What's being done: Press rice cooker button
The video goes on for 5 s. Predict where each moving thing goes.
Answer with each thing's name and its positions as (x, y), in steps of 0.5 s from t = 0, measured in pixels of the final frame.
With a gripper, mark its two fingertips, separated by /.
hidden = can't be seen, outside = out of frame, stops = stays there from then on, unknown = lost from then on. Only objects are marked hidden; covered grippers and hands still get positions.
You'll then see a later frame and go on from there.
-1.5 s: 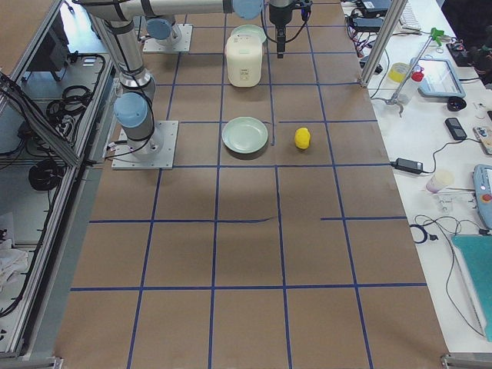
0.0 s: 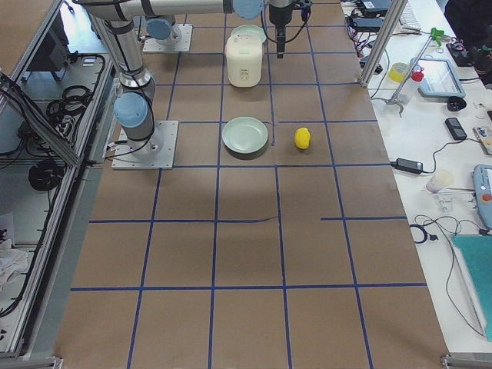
black gripper: (280, 58)/(280, 57) (280, 58)/(280, 57) (280, 57)/(280, 56) (269, 47)/(269, 46) (259, 37)/(259, 35) (251, 34)/(251, 32) (247, 42)/(247, 41) (244, 46)/(244, 44) (244, 48)/(244, 47) stops

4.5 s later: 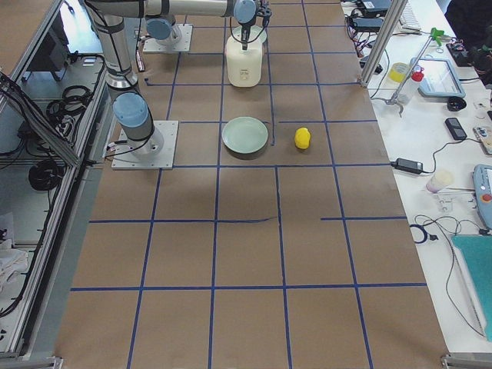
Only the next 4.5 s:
white rice cooker: (244, 60) (244, 60) (244, 60) (244, 60) (244, 54) (244, 46) stops
black gripper: (244, 50)/(244, 48) (244, 52)/(244, 50) (244, 53)/(244, 52) (246, 49)/(246, 48) (252, 43)/(252, 42) (262, 42)/(262, 40) (276, 58)/(276, 56) stops

